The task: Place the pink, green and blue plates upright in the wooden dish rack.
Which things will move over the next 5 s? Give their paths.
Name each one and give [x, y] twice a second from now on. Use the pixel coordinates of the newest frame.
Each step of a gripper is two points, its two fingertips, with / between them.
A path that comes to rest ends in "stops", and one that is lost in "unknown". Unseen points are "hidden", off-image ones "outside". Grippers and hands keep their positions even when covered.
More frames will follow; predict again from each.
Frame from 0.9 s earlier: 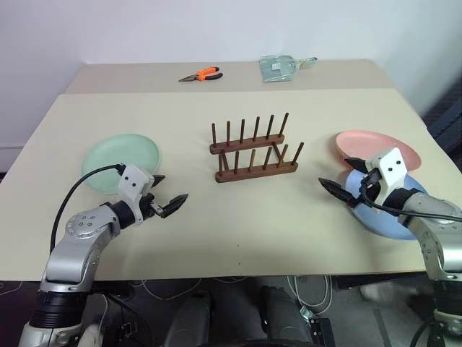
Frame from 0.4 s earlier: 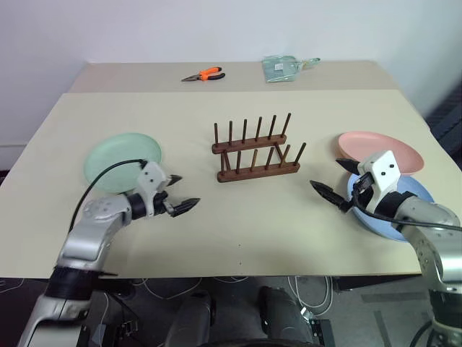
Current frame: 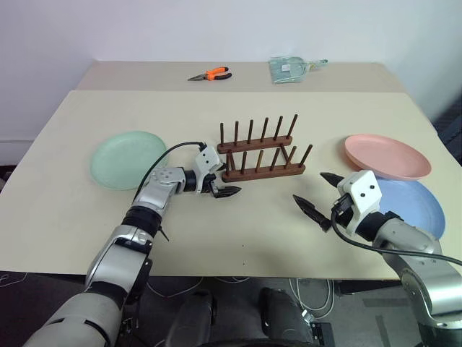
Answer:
wooden dish rack: [263, 153] [279, 181] [277, 188] [279, 185] [278, 156] stops
pink plate: [387, 156] [387, 156] [380, 153] [383, 156] [383, 156] [383, 154] [388, 105] [342, 89] [329, 102] [327, 119] [327, 131]
green plate: [128, 160] [128, 160] [123, 163] [128, 161] [126, 163] [126, 163] [126, 163] [126, 163] [126, 163] [126, 163] [141, 150]
left gripper: [232, 166]/[242, 189] [242, 197]/[246, 209] [231, 192]/[235, 218] [248, 213]/[251, 223] [241, 179]/[246, 186] [256, 186]/[261, 195] [252, 189]/[257, 198] [255, 190]/[260, 199] [204, 178]/[208, 187] [139, 162]/[143, 172] [120, 151]/[122, 157]
right gripper: [292, 194]/[320, 173] [321, 214]/[351, 192] [336, 223]/[353, 209] [301, 213]/[308, 210] [305, 185]/[313, 181] [372, 169]/[377, 168] [370, 135]/[379, 132] [330, 112]/[337, 109] [288, 128]/[297, 113] [247, 154]/[260, 123] [217, 178]/[231, 138]

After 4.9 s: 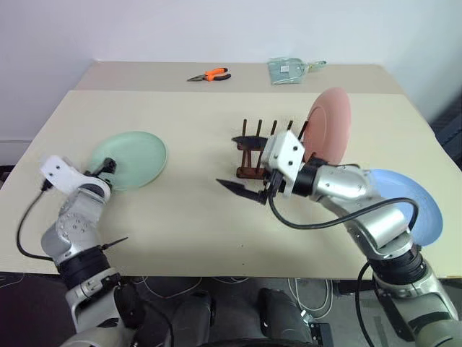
pink plate: [328, 131] [322, 129] [320, 129] [320, 129] [319, 128] [319, 128] [322, 129] [327, 130] [324, 130] [323, 129] [319, 128]
green plate: [128, 160] [190, 110] [225, 94] [263, 84] [284, 89] [284, 111] [288, 126] [291, 129] [289, 128] [288, 128] [284, 127]
blue plate: [396, 207] [392, 204] [391, 203] [391, 203] [391, 203] [391, 203] [392, 204] [399, 204] [434, 88] [314, 67] [249, 93]
left gripper: [111, 161]/[113, 167] [156, 111]/[157, 117] [187, 91]/[189, 96] [194, 131]/[203, 138] [203, 166]/[216, 177] [221, 180]/[231, 195] [235, 185]/[244, 202] [245, 190]/[252, 208] [221, 171]/[231, 185] [199, 167]/[210, 179] [191, 166]/[204, 179]
right gripper: [216, 179]/[231, 139] [220, 173]/[232, 133] [227, 156]/[230, 133] [256, 113]/[260, 107] [274, 91]/[284, 87] [275, 92]/[289, 86] [330, 149]/[357, 131] [361, 206]/[375, 191] [397, 103]/[410, 99] [299, 52]/[308, 50] [245, 61]/[251, 60]

